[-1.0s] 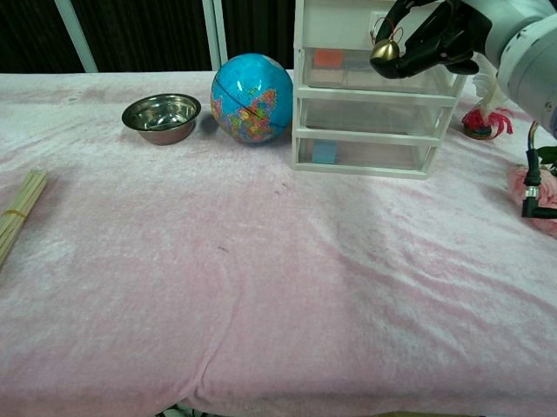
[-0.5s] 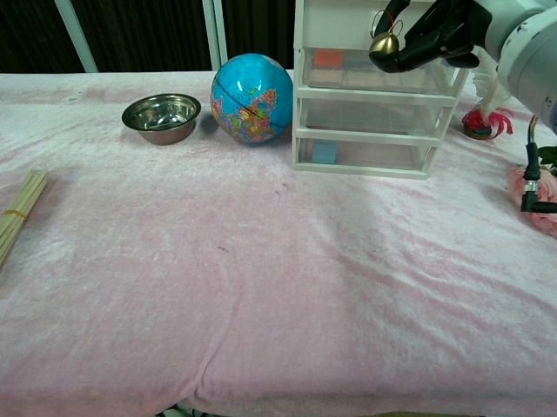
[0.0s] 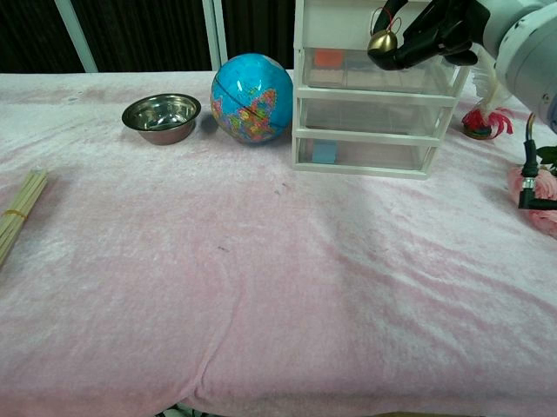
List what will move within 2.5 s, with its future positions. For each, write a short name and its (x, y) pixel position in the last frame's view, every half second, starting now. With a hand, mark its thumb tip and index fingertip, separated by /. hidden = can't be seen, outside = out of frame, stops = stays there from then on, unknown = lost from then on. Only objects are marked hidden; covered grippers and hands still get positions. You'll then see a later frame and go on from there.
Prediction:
small brass bell with red cord: (384, 38) (388, 40) (376, 64) (366, 115) stops
robot hand: (377, 31)/(371, 50) (382, 33)/(376, 53) (370, 58)/(365, 77) (370, 24)/(356, 109) (402, 3)/(382, 116) outside

